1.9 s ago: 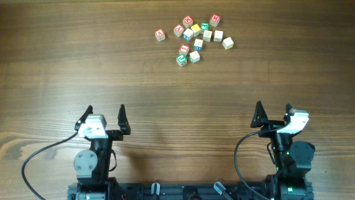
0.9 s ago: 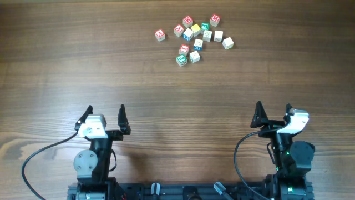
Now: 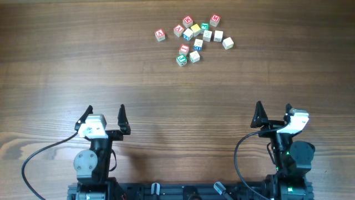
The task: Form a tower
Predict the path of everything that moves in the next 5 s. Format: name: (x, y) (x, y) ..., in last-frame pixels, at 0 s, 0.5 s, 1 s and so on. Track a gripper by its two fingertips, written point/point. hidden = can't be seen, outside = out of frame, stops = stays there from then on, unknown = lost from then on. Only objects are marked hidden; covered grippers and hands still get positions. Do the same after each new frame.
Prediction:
left gripper: (90, 106)/(123, 104) (90, 106)/(123, 104) (103, 102)/(133, 107) (104, 77)/(135, 82) (106, 53)/(136, 57) (110, 44)/(141, 47) (125, 36)/(155, 40) (148, 28)/(177, 34) (166, 25)/(189, 30) (175, 40)/(195, 46) (177, 46)/(193, 51)

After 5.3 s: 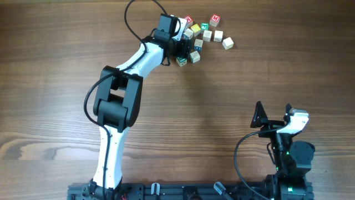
left gripper: (177, 48)/(190, 51) (178, 45)/(186, 47) (177, 44)/(186, 47) (182, 73)/(192, 77) (156, 82)/(171, 88) (130, 92)/(150, 99) (106, 113)/(131, 121) (103, 117)/(128, 126) stops
right gripper: (259, 101)/(288, 104) (259, 101)/(288, 104) (259, 101)/(288, 104) (259, 101)/(289, 104) (261, 101)/(290, 104) (262, 100)/(292, 104) (257, 101)/(279, 103) (246, 83)/(258, 80) (233, 54)/(249, 48) (211, 57)/(227, 52) (188, 61)/(204, 55)

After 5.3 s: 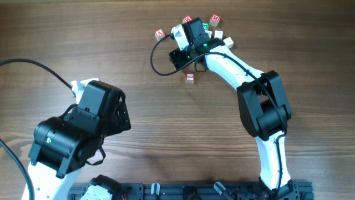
right gripper: (174, 63)/(190, 57) (177, 62)/(186, 58) (182, 57)/(191, 56) (181, 66)/(190, 66) (179, 72)/(188, 74) (180, 75)/(189, 75) (182, 76)/(191, 76) (185, 76)/(194, 76) stops

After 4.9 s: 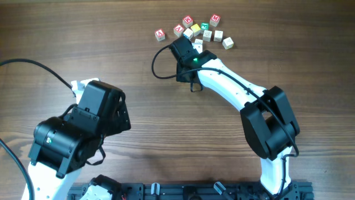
right gripper: (186, 75)/(195, 75) (186, 74)/(195, 75) (186, 74)/(195, 75) (185, 74)/(195, 75) (180, 55)/(197, 56) (183, 43)/(205, 44) (189, 46)/(206, 47) (194, 45)/(202, 46) (196, 44)/(205, 45) (187, 57)/(197, 58) (187, 62)/(196, 64)

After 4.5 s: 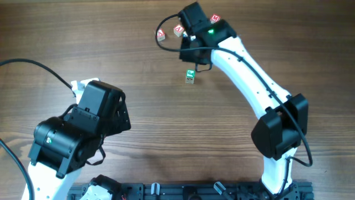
right gripper: (187, 57)/(197, 58) (187, 62)/(196, 64) (187, 67)/(196, 69) (187, 70)/(196, 72) (187, 70)/(196, 72) (184, 65)/(200, 67) (179, 57)/(206, 60) (174, 49)/(213, 53) (172, 59)/(210, 63) (171, 69)/(206, 72) (173, 75)/(204, 77)

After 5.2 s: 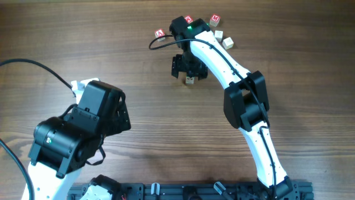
right gripper: (175, 75)/(203, 77) (180, 75)/(200, 76) (184, 73)/(197, 73) (182, 73)/(199, 74) (180, 74)/(202, 75) (181, 74)/(201, 74) (184, 72)/(198, 73) (182, 73)/(199, 73) (179, 74)/(203, 75) (175, 75)/(207, 76) (175, 58)/(216, 60)

